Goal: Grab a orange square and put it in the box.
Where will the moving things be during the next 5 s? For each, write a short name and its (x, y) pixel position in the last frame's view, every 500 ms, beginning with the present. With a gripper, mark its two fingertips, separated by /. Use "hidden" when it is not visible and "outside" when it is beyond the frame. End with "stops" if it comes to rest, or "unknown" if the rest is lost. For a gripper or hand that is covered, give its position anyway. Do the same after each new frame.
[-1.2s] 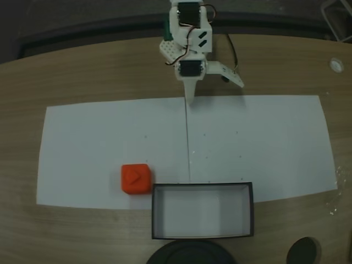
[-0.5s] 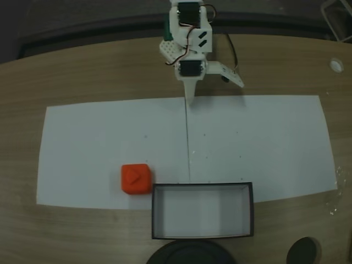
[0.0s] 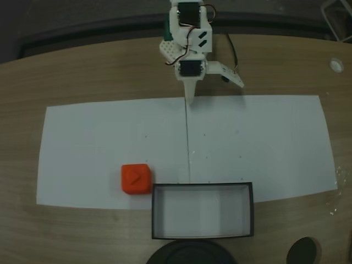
orange block: (136, 179) (136, 179) (136, 179) (136, 179) (163, 169) (208, 151) (229, 154) (215, 188) (211, 204) (211, 207) (212, 210)
white robot gripper: (190, 105)/(190, 103) (172, 102)/(173, 100) (148, 144)/(151, 136) (133, 187)/(138, 166) (163, 180)/(164, 158) (214, 157)/(206, 141) (238, 159)/(226, 144) (222, 198)/(214, 177) outside outside outside

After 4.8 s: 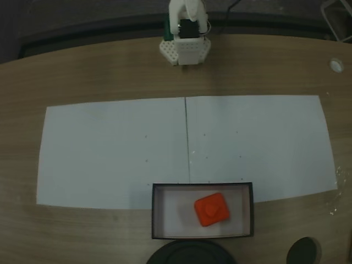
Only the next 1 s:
white robot gripper: outside (194, 73)/(193, 71) (193, 107)/(193, 104)

